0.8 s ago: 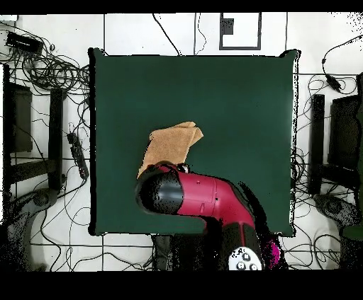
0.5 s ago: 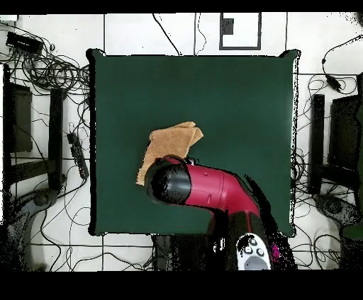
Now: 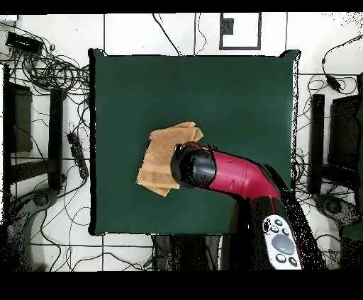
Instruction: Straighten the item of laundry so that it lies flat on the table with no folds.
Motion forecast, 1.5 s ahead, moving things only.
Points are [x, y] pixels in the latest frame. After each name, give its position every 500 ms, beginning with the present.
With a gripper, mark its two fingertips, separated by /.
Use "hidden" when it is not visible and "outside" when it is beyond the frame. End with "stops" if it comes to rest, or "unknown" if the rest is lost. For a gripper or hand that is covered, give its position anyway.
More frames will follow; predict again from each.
red robot arm gripper: [185, 158]/[194, 149] [197, 154]/[202, 143] [207, 148]/[209, 137] [209, 144]/[209, 132]

